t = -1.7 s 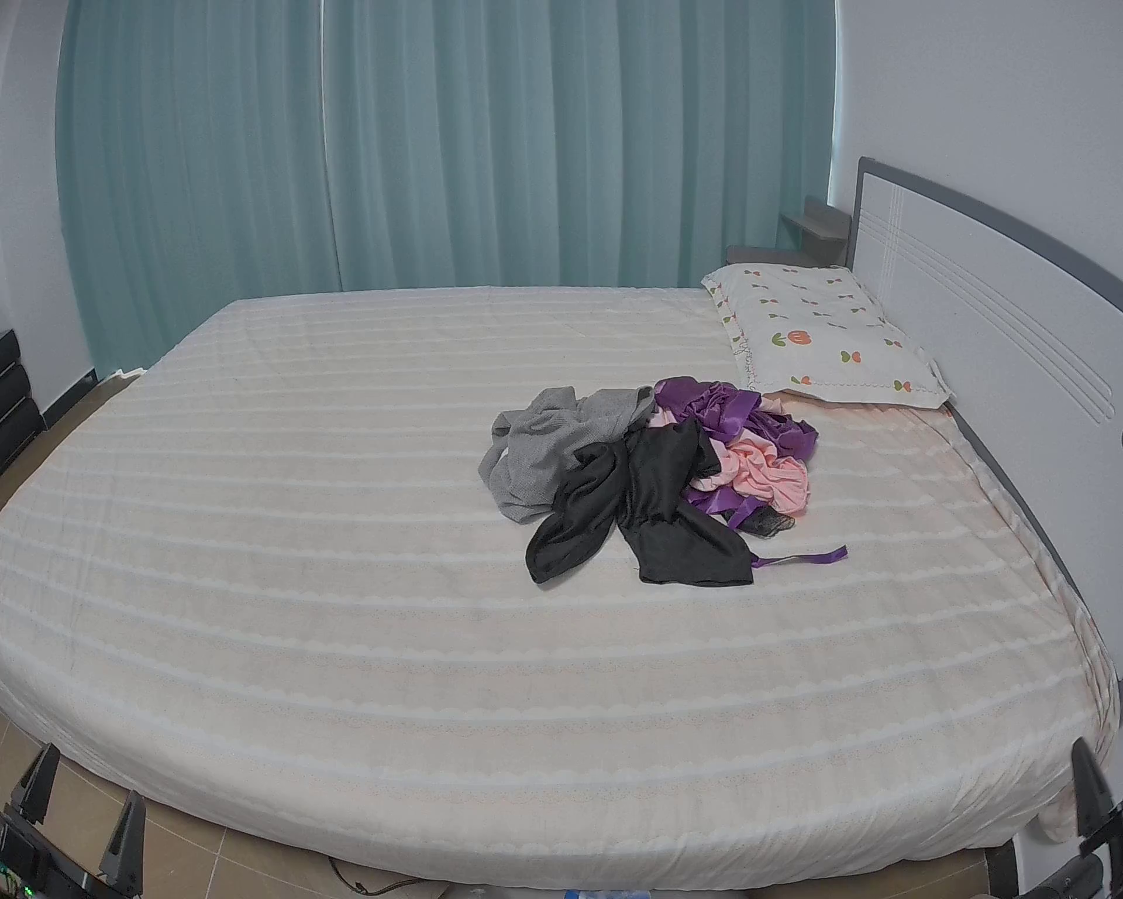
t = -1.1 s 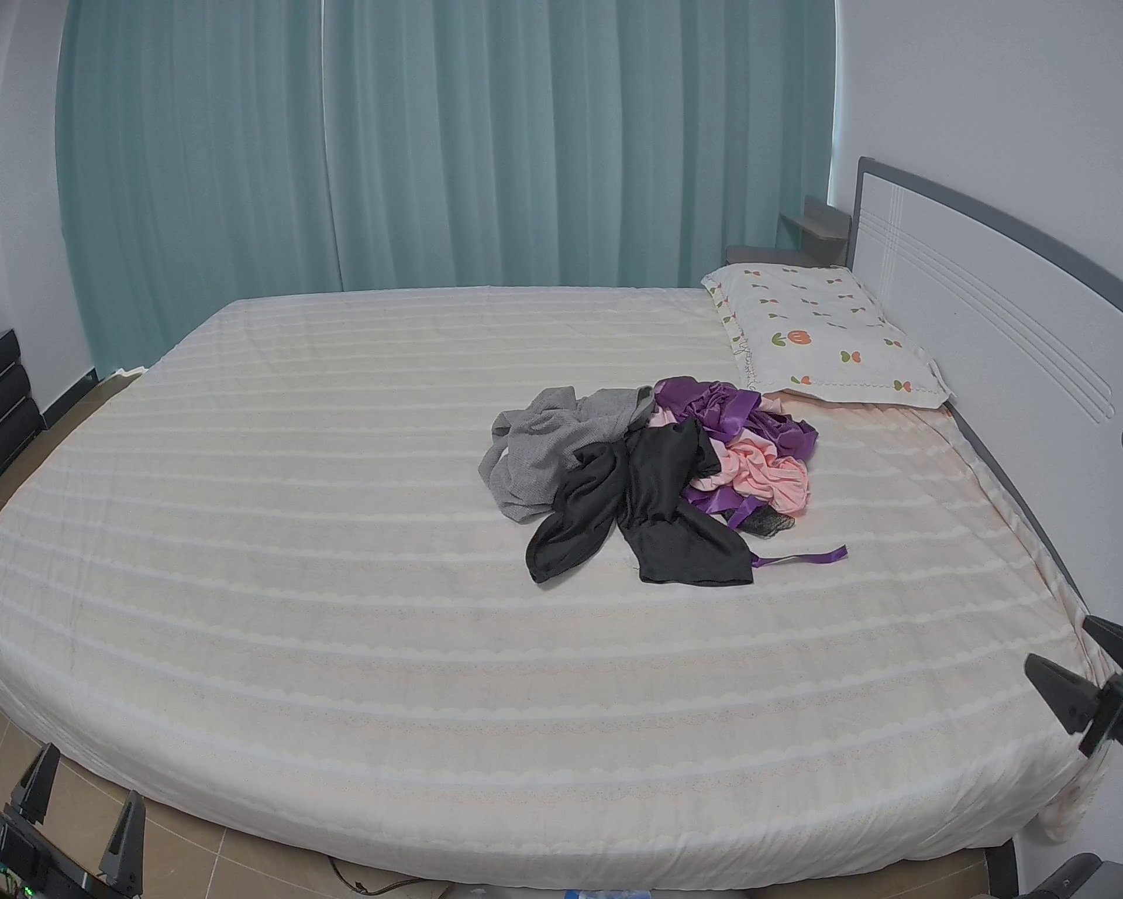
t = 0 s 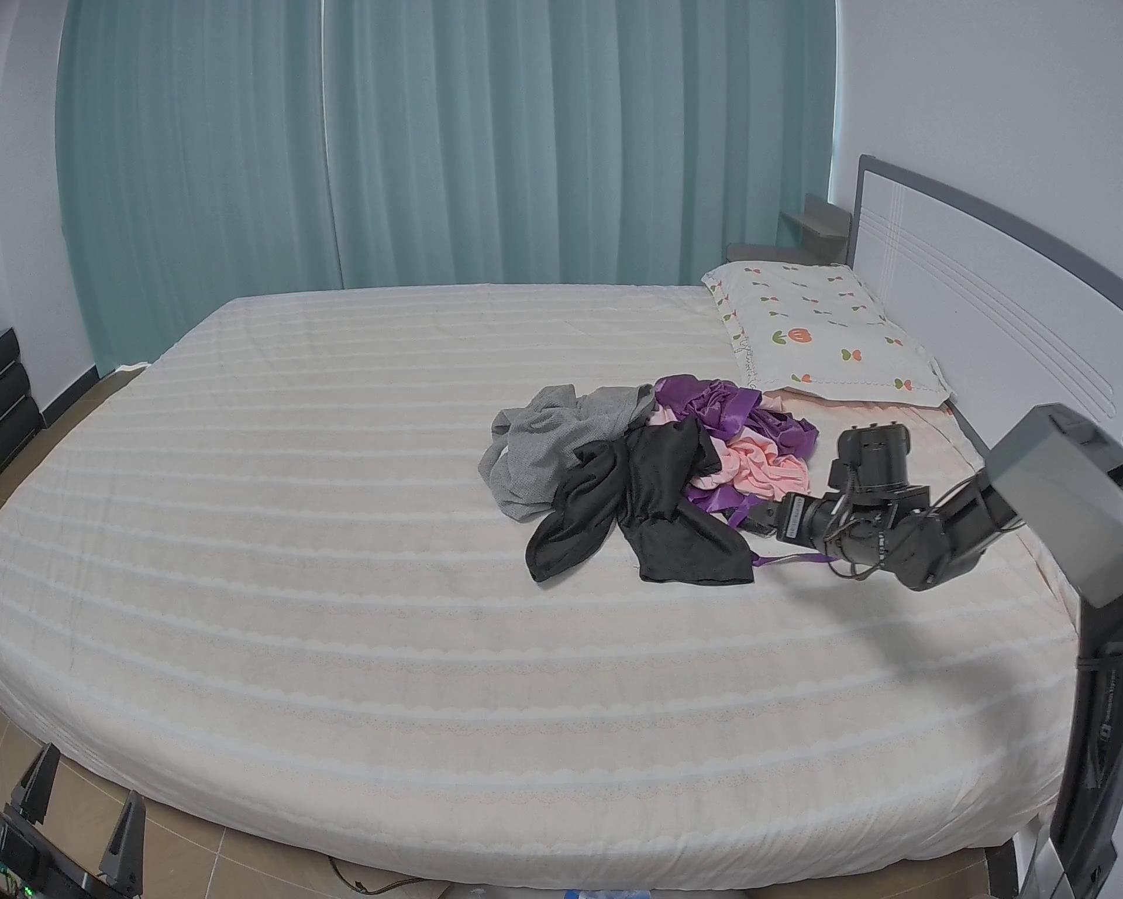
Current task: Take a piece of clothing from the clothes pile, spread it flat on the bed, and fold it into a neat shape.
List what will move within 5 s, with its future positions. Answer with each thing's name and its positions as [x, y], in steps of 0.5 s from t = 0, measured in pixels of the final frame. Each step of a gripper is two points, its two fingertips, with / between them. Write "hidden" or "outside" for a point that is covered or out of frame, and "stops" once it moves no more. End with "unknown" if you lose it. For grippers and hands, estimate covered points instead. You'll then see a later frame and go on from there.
black T-shirt: [639, 504] [639, 504] [639, 504] [638, 504] [638, 503] [637, 502] [638, 507] [638, 515] [694, 540] [728, 548] [741, 543]
robot's left gripper: [58, 749]/[138, 795] [59, 749]/[138, 795] [59, 749]/[138, 795] [59, 749]/[138, 795] [58, 749]/[138, 795] [59, 749]/[138, 795] [58, 749]/[138, 795] [58, 749]/[138, 795] [58, 748]/[138, 795] [31, 690]/[102, 746] [153, 663]/[235, 715]
robot's right gripper: [753, 510]/[817, 526] [713, 543]/[772, 564] [716, 525]/[778, 548] [700, 557]/[763, 581] [679, 538]/[737, 569] [694, 560]/[698, 562] [701, 569]/[705, 572] [744, 539]/[749, 542] [821, 382]/[825, 386] [866, 319]/[869, 324] [858, 301]/[862, 307]

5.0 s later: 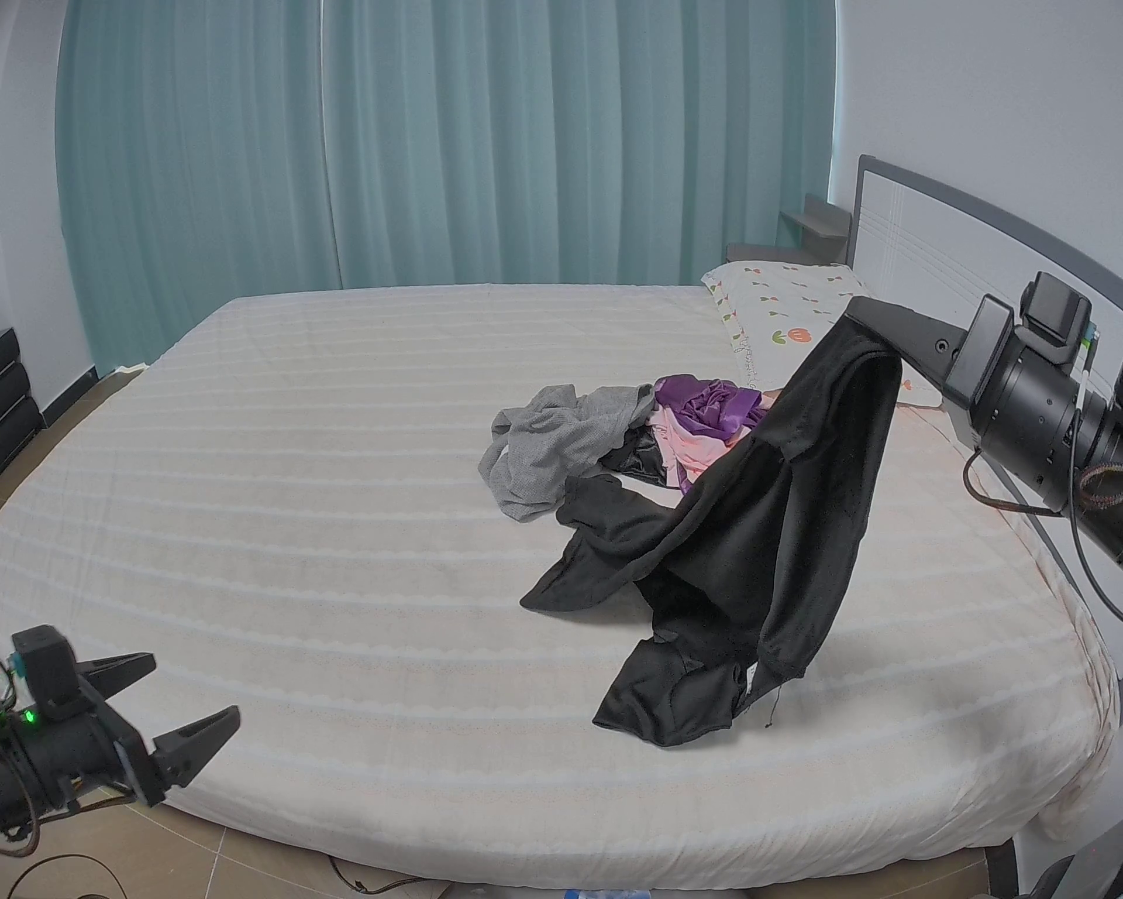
black T-shirt: [741, 543] [735, 541] [733, 538] [733, 533] [733, 529] [728, 555] [717, 575] [702, 590] [674, 607] [644, 624] [623, 630]
robot's left gripper: [153, 663]/[235, 715] [310, 634]/[396, 670] [470, 609]/[553, 635] [531, 604]/[608, 628] [560, 576]/[619, 589] [566, 586]/[571, 586] [494, 503]/[499, 501] [401, 487]/[407, 484] [397, 547]/[403, 544] [427, 620]/[434, 617] [427, 628]/[433, 626]
robot's right gripper: [858, 301]/[862, 307] [839, 308]/[843, 314] [830, 303]/[834, 308] [825, 283]/[829, 288] [829, 284]/[833, 290] [825, 314]/[829, 319] [823, 308]/[827, 312] [836, 335]/[840, 339] [807, 422]/[812, 425] [764, 494]/[769, 495] [755, 508]/[760, 509]

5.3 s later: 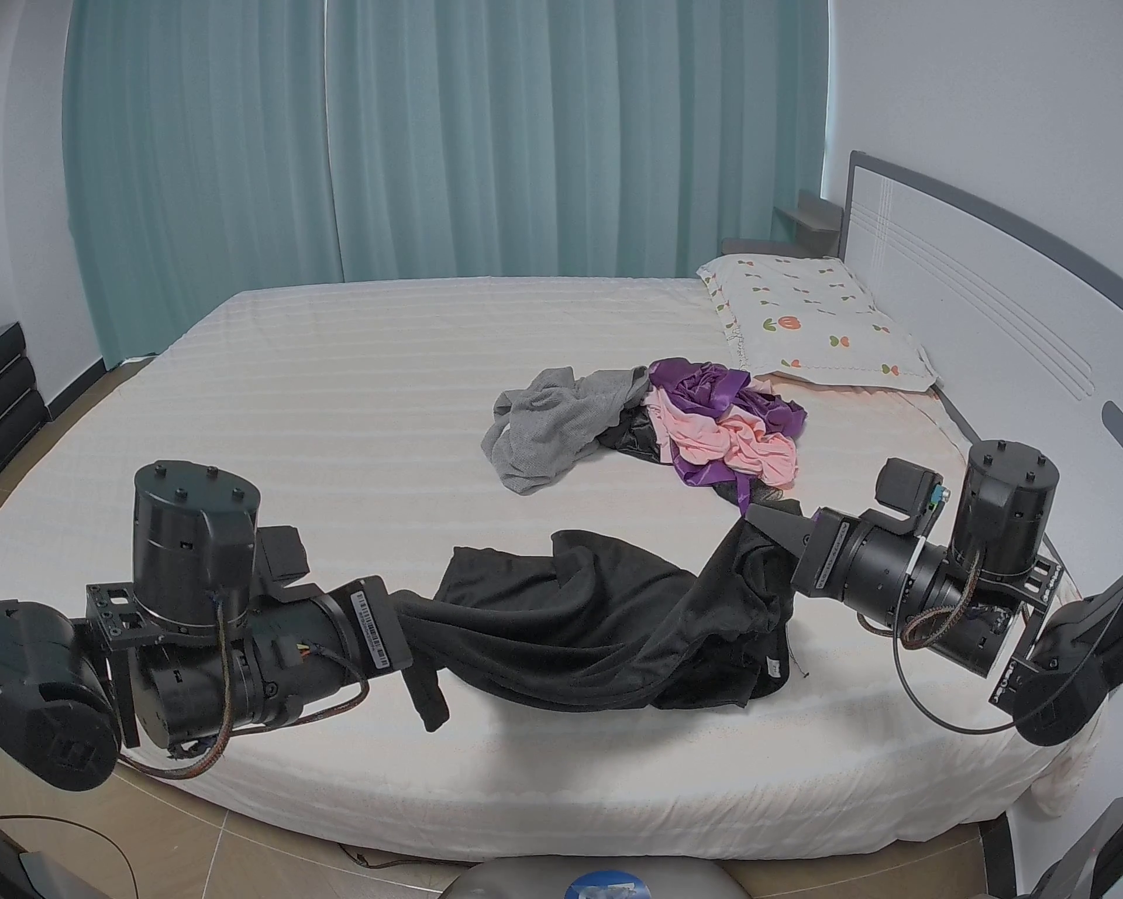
black T-shirt: [618, 625] [626, 630] [641, 638] [656, 646] [666, 651] [670, 653] [675, 659] [677, 665] [660, 632] [626, 529] [629, 537]
robot's left gripper: [419, 619]/[425, 617] [412, 611]/[417, 608] [405, 605]/[411, 603] [404, 601]/[410, 599] [404, 602]/[410, 600] [404, 602]/[410, 600] [401, 605]/[407, 603] [400, 608]/[406, 606] [364, 575]/[370, 573] [299, 435]/[304, 431] [369, 342]/[375, 338]
robot's right gripper: [754, 509]/[759, 510] [756, 509]/[761, 511] [765, 499]/[770, 500] [768, 491]/[773, 493] [768, 491]/[773, 492] [768, 493]/[773, 495] [780, 502]/[785, 503] [808, 527]/[813, 528] [868, 443]/[872, 446] [985, 236]/[987, 242] [906, 199]/[910, 204]

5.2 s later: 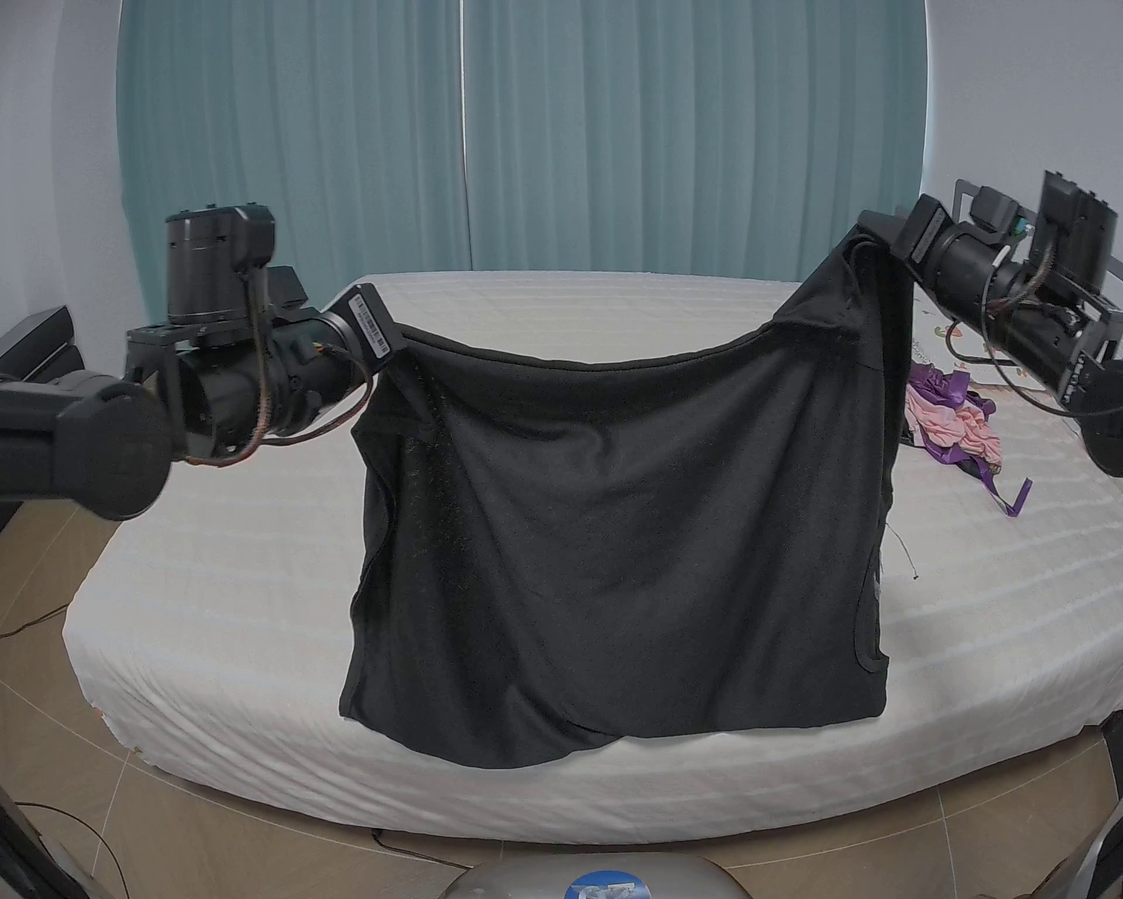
black T-shirt: [630, 541] [620, 617] [614, 660] [602, 657] [597, 660] [598, 667] [598, 667] [589, 669] [577, 685] [568, 701] [568, 701]
robot's left gripper: [395, 348]/[400, 344] [441, 447]/[445, 444] [457, 510]/[472, 500] [403, 494]/[459, 445] [367, 542]/[420, 497] [368, 585]/[423, 537] [334, 623]/[389, 567] [351, 641]/[405, 576] [350, 639]/[405, 574] [353, 634]/[405, 570] [355, 660]/[407, 598]
robot's right gripper: [863, 220]/[867, 224] [794, 326]/[799, 329] [756, 442]/[771, 450] [774, 420]/[822, 463] [781, 471]/[826, 514] [787, 515]/[832, 558] [799, 523]/[843, 570] [791, 529]/[838, 576] [756, 526]/[807, 571] [716, 528]/[770, 570] [694, 529]/[746, 571]

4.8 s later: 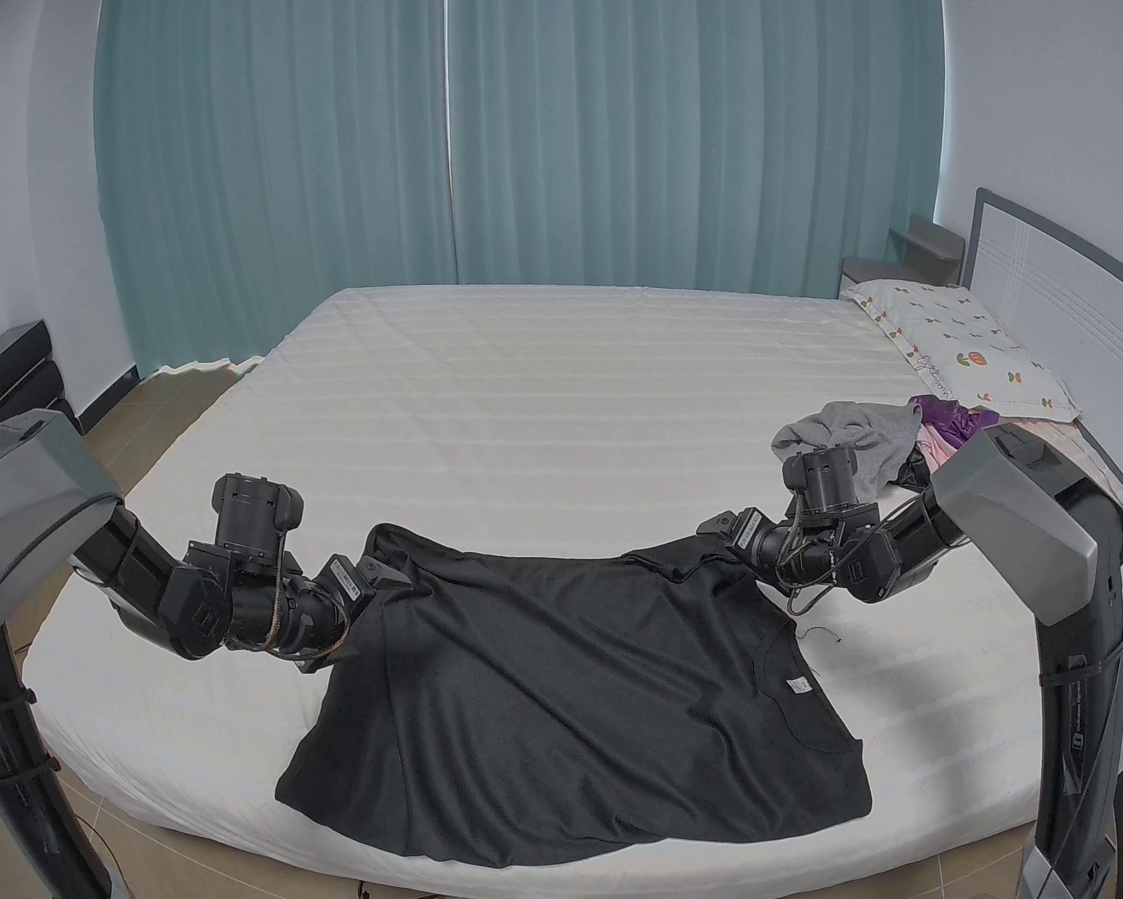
black T-shirt: [568, 701] [568, 701] [570, 696] [570, 695] [570, 695] [570, 694] [573, 679] [577, 652] [575, 662] [574, 665] [574, 654]
robot's left gripper: [356, 651]/[407, 588] [355, 664]/[405, 601] [351, 656]/[400, 592] [341, 617]/[386, 553] [344, 578]/[389, 526] [380, 554]/[389, 544] [376, 524]/[379, 520] [372, 499]/[377, 495] [354, 543]/[400, 496] [333, 583]/[382, 533] [312, 660]/[365, 603]
robot's right gripper: [702, 529]/[755, 571] [684, 514]/[735, 555] [697, 435]/[739, 479] [723, 471]/[766, 514] [734, 481]/[778, 524] [738, 526]/[754, 540] [758, 480]/[761, 482] [778, 449]/[780, 451] [754, 474]/[794, 511] [777, 512]/[821, 556] [822, 587]/[863, 631]

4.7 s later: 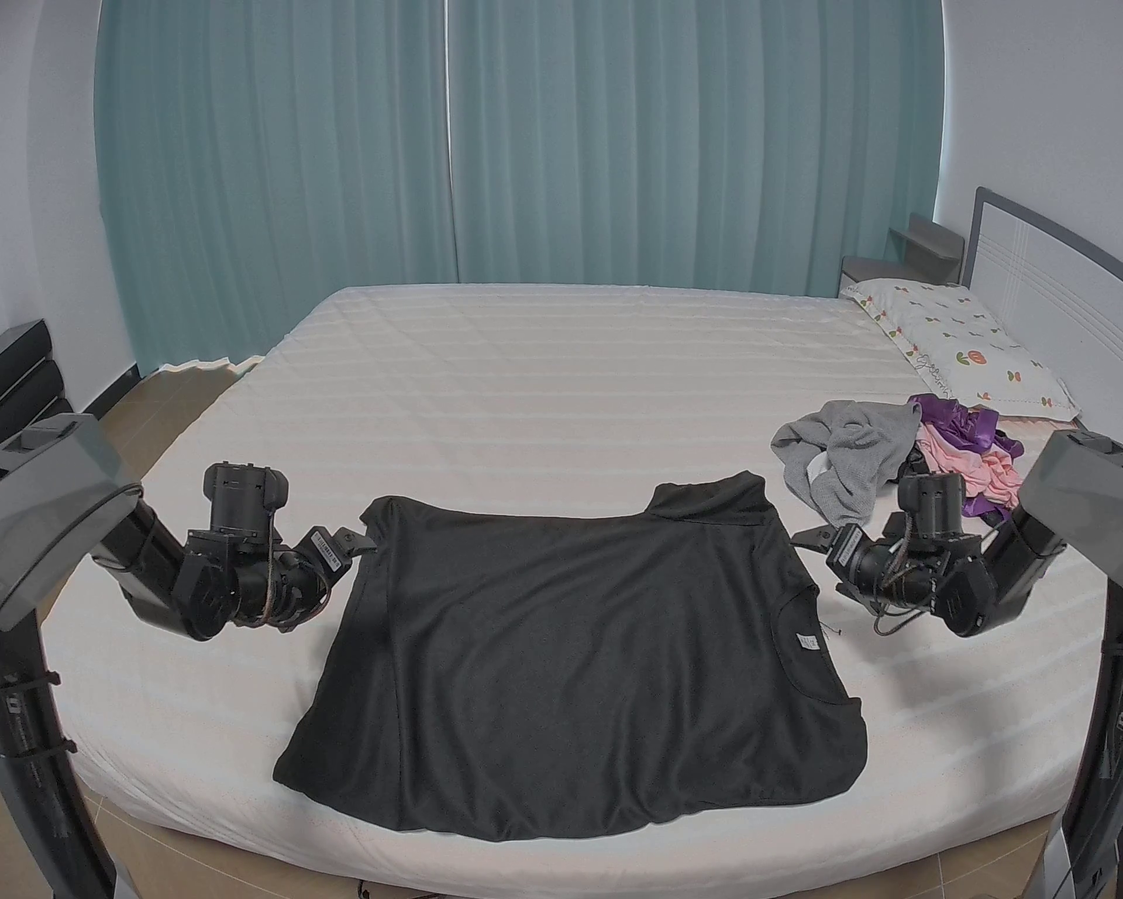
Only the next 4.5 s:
black T-shirt: [574, 665] [575, 647] [576, 627] [577, 602] [577, 602] [577, 602] [574, 601] [569, 594] [563, 580] [561, 578]
robot's left gripper: [320, 604]/[372, 551] [316, 707]/[368, 649] [313, 728]/[365, 674] [301, 742]/[351, 688] [301, 719]/[349, 668] [325, 698]/[328, 695] [321, 693]/[324, 690] [317, 681]/[319, 678] stops
robot's right gripper: [794, 538]/[838, 583] [835, 620]/[873, 663] [835, 643]/[872, 686] [830, 651]/[867, 693] [828, 656]/[866, 696] [817, 643]/[855, 682] [815, 630]/[820, 634] [800, 563]/[803, 566] [775, 503]/[777, 505] [751, 508]/[793, 549]

